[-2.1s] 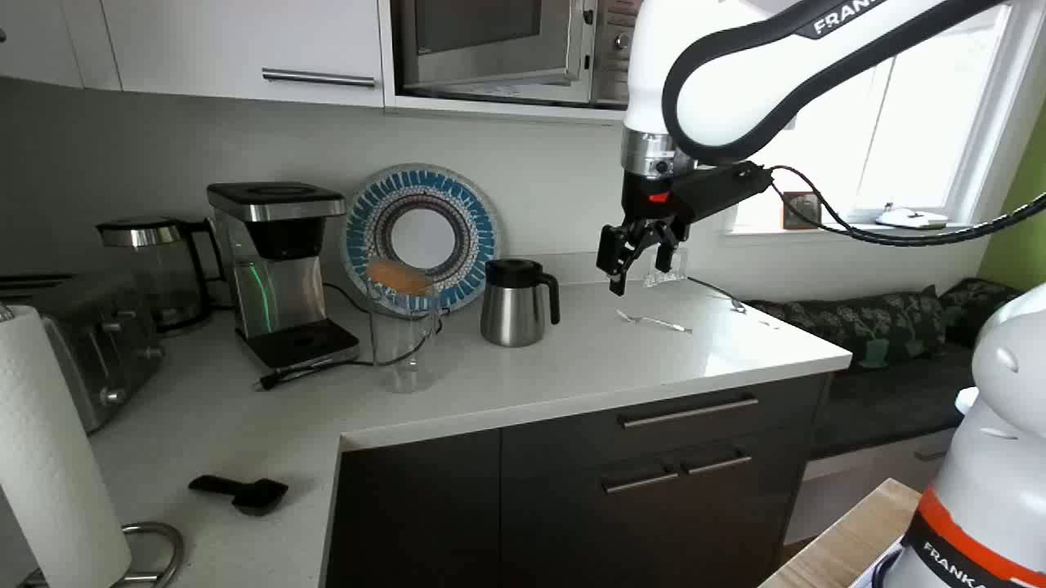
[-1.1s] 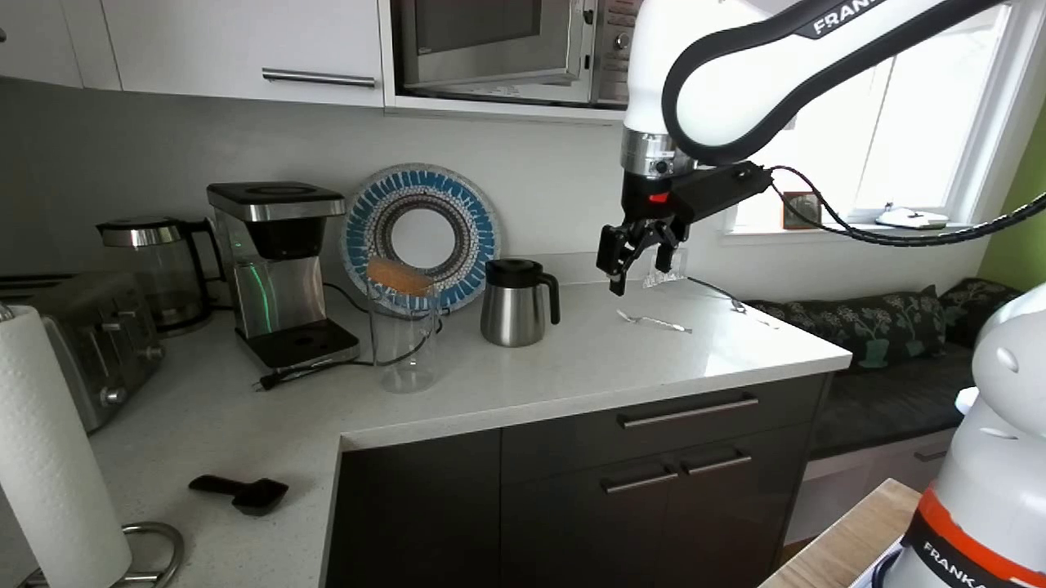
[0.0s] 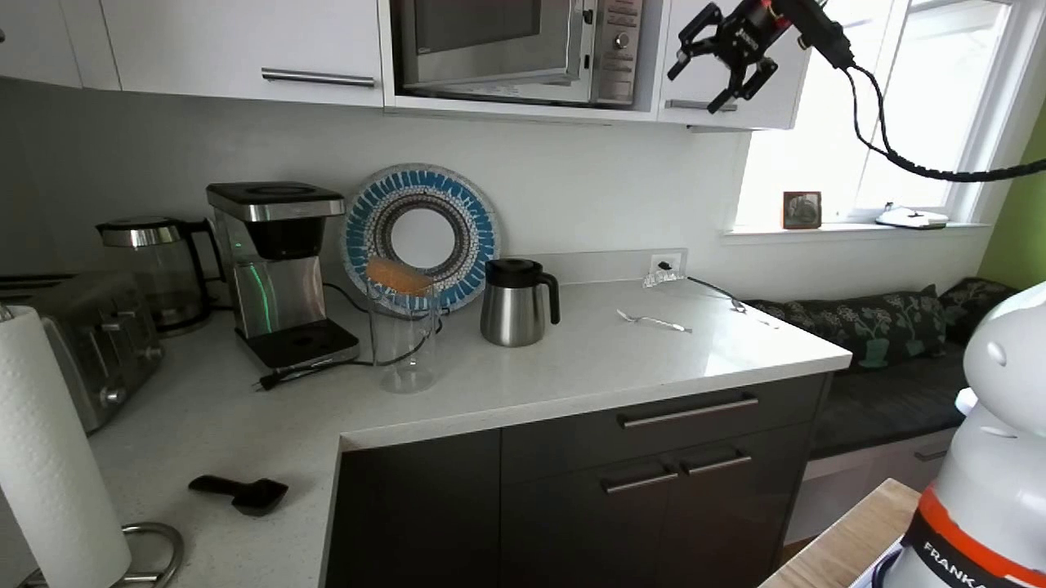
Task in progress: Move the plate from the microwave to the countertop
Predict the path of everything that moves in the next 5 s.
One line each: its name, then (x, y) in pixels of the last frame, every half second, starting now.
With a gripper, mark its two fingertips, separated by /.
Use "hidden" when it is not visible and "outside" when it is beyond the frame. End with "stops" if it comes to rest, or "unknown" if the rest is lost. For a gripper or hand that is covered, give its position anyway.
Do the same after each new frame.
gripper: (709, 112)/(672, 82) (701, 94)/(666, 60) (674, 76)/(641, 32) (625, 60)/(603, 13) (593, 67)/(576, 24) (594, 65)/(577, 22) (573, 72)/(558, 31) (554, 62)/(543, 34) (547, 72)/(535, 48) (542, 76)/(531, 54) (535, 74)/(527, 57)

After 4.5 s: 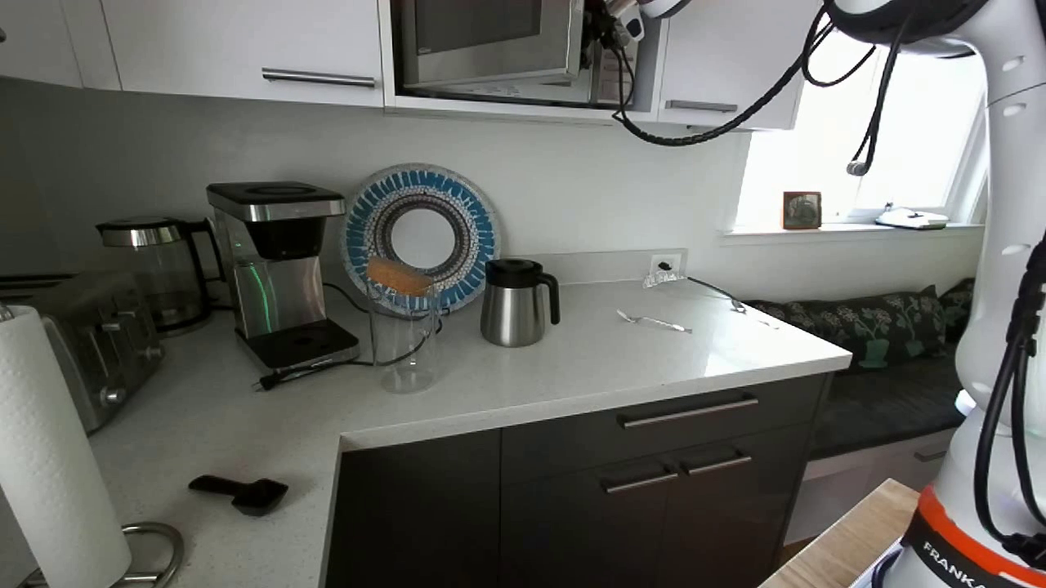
white plate: hidden hidden hidden hidden hidden hidden (548, 68) (582, 93) (618, 156) (638, 213) (648, 256)
gripper: (542, 76)/(531, 53) (536, 74)/(527, 57) (530, 75)/(524, 62) (524, 74)/(523, 72) (527, 72)/(526, 72) (546, 43)/(545, 43) (581, 49)/(580, 49) (632, 75)/(631, 75) (662, 139)/(662, 138) (673, 211)/(672, 211) (684, 241)/(684, 241)

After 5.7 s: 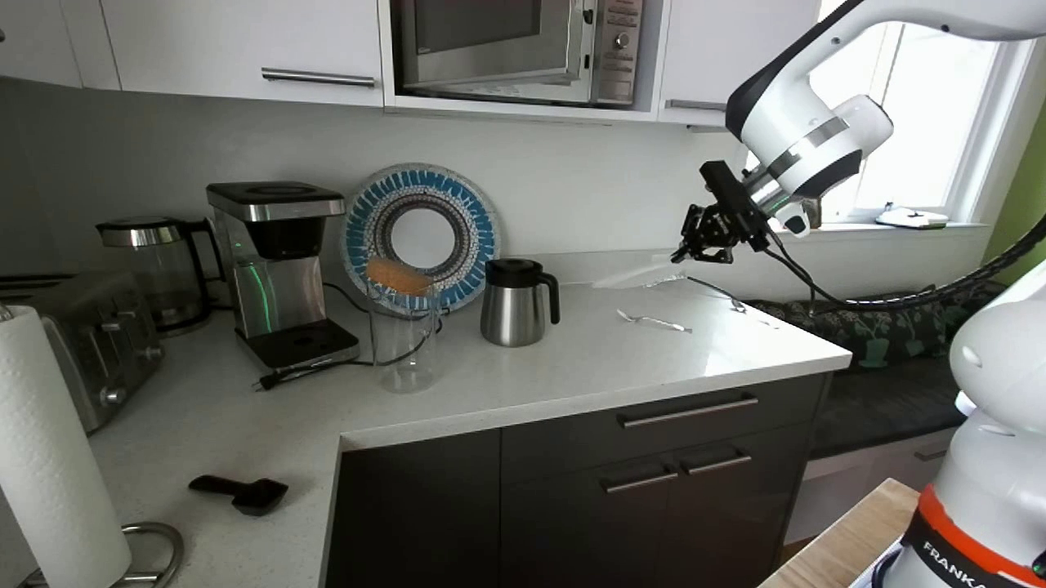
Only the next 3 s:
white plate: (636, 273) (640, 297) (626, 322) (612, 330) stops
gripper: (673, 262)/(673, 261) (677, 290)/(677, 290) (662, 318)/(662, 317) (644, 333)/(643, 332) (644, 345)/(635, 330) (661, 341)/(637, 310) (703, 345)/(665, 324)

